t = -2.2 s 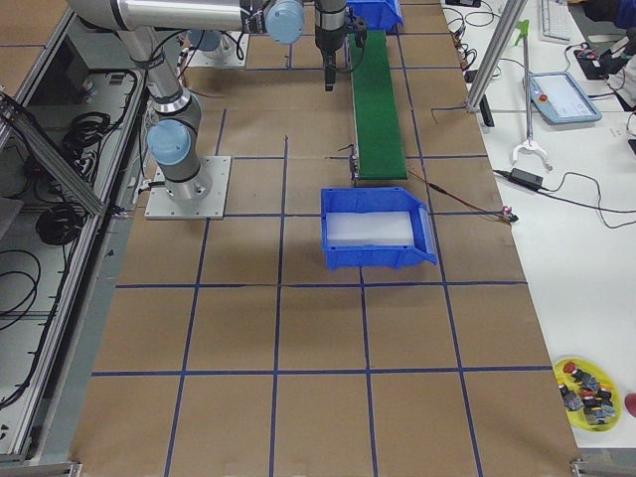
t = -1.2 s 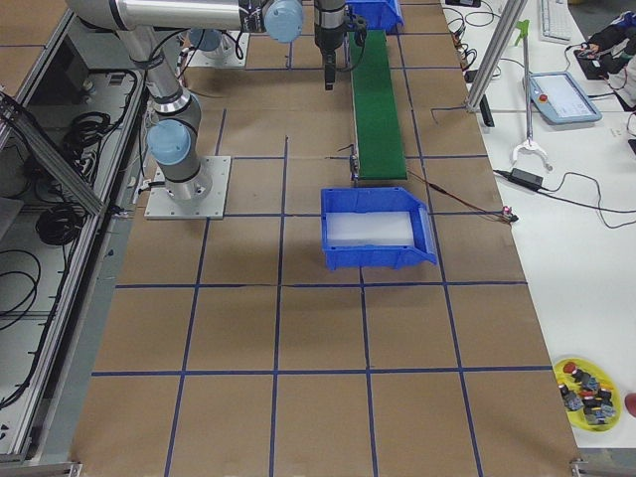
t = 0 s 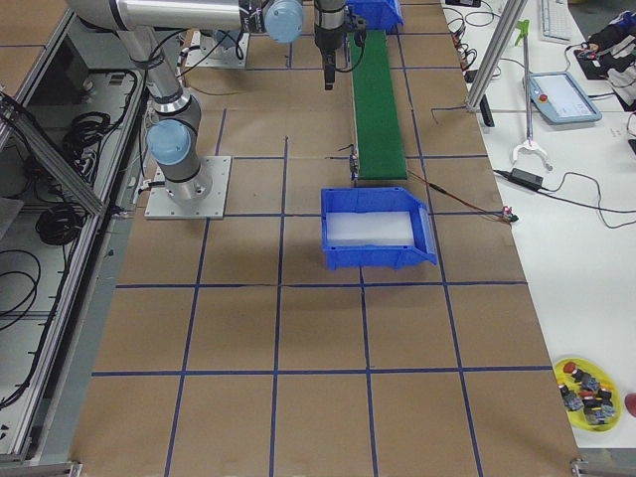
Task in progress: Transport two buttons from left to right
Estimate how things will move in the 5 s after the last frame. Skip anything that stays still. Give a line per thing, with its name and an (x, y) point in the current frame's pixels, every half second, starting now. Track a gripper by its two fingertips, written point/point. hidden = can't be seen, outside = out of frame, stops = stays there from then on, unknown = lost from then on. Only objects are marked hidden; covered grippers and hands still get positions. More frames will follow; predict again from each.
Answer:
robot's left gripper: outside outside outside/(352, 2) (347, 8)/(348, 18) (346, 10)/(347, 20) (347, 12)/(348, 17) outside outside outside/(369, 2) (373, 29)/(375, 35) (369, 42)/(371, 47)

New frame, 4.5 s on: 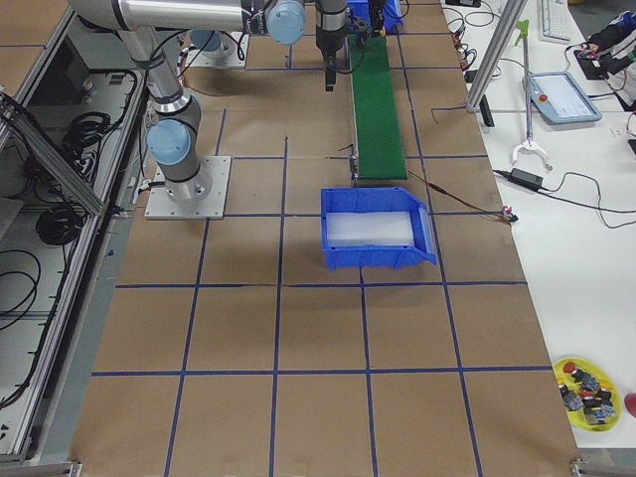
yellow-capped push button: (375, 32) (372, 39) (371, 45) (371, 49) (371, 53) (372, 57) (372, 60) (373, 64) (373, 68) (373, 72) (374, 76)
robot's left gripper: (373, 32)/(375, 37) (369, 42)/(371, 48) (370, 38)/(374, 48) (375, 11)/(380, 23) outside/(381, 0) outside outside outside (368, 1)/(370, 11) (366, 8)/(367, 18) (367, 12)/(367, 17)

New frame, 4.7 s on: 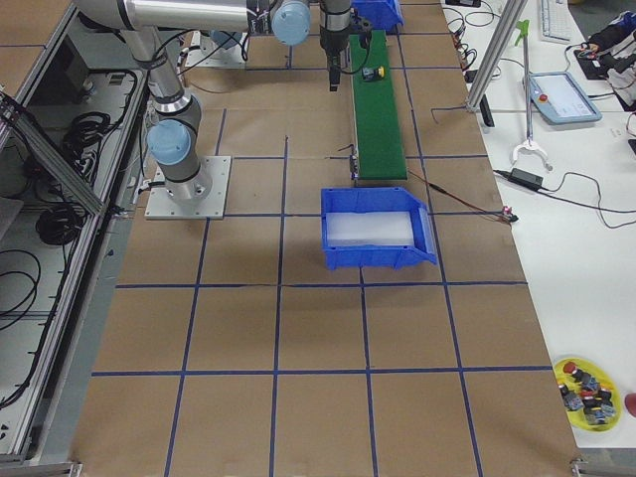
yellow-capped push button: (374, 74) (374, 77) (374, 81) (375, 85) (376, 89) (376, 94) (377, 98) (377, 103) (378, 107) (378, 111) (379, 116)
robot's left gripper: (366, 9)/(367, 18) (368, 11)/(368, 16) outside/(370, 3) outside outside outside/(373, 3) (369, 16)/(371, 21) (367, 30)/(370, 36) (367, 35)/(370, 41) (370, 19)/(375, 30) (363, 1)/(367, 11)
robot's right gripper: (332, 71)/(333, 91) (335, 71)/(336, 92) (335, 71)/(337, 91) (337, 72)/(338, 92) (342, 75)/(344, 95) (353, 82)/(354, 102) (364, 86)/(366, 106) (374, 92)/(376, 111) (384, 87)/(387, 108) (382, 77)/(385, 100) (380, 92)/(383, 114)

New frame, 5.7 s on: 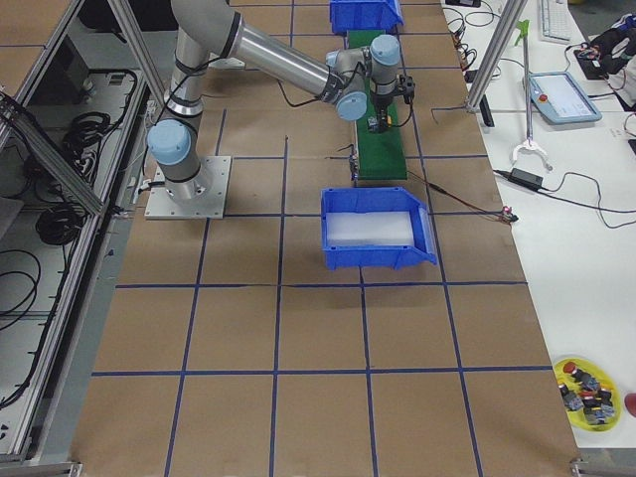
yellow-capped push button: (380, 123) (380, 130) (381, 137) (376, 161) (371, 187) (367, 213) (362, 220) (356, 226) (352, 233) stops
robot's right gripper: (379, 112)/(381, 133) (377, 123)/(378, 140) (374, 138)/(375, 147) (385, 145)/(386, 154) (381, 180)/(383, 191) (360, 212)/(361, 223) (352, 224)/(353, 235) (348, 231)/(349, 242) (346, 229)/(347, 243) (349, 219)/(351, 244) (361, 199)/(361, 223)

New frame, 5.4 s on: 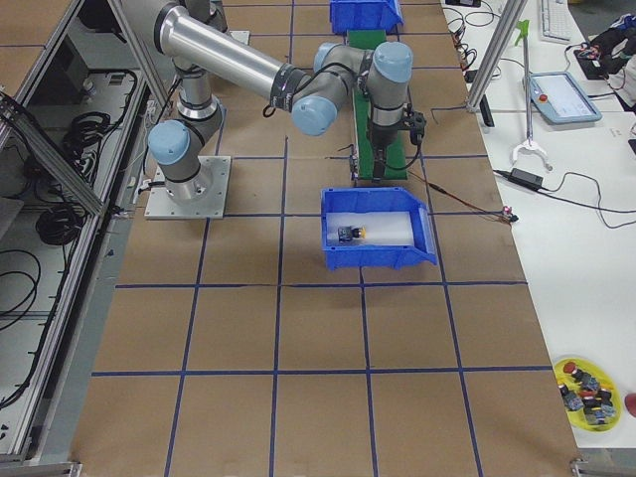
red-capped push button: hidden (374, 97) (374, 101) (375, 105) (376, 110) (376, 114) (377, 119) (377, 123) (379, 127) (383, 128) (388, 130)
robot's right gripper: (376, 159)/(375, 183) (378, 126)/(380, 147) (377, 106)/(379, 126) (377, 98)/(378, 117) (373, 93)/(374, 111) (375, 92)/(377, 110) (376, 104)/(378, 122) (377, 113)/(379, 131) (377, 121)/(379, 138) (373, 134)/(373, 143) (384, 130)/(384, 140)

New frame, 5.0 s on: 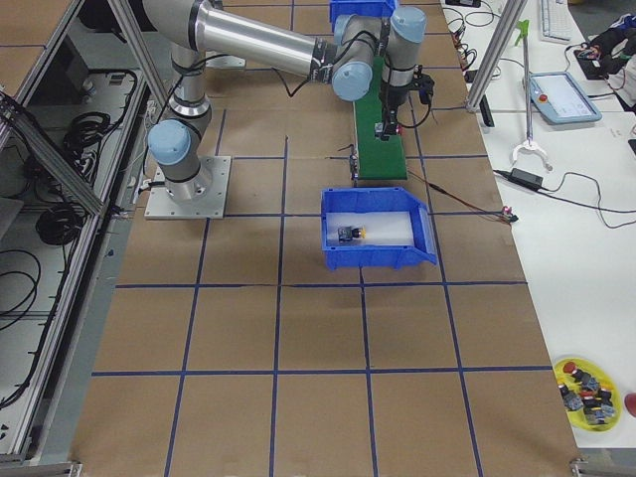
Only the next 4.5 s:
red-capped push button: (388, 129) (390, 173) (390, 197) (390, 221) (390, 228) stops
robot's right gripper: (383, 130)/(384, 139) (384, 177)/(387, 188) (383, 212)/(385, 224) (385, 223)/(388, 235) (381, 229)/(384, 240) (384, 227)/(387, 243) (390, 210)/(395, 235) (385, 161)/(385, 186) (362, 98)/(361, 119) (332, 73)/(329, 93)

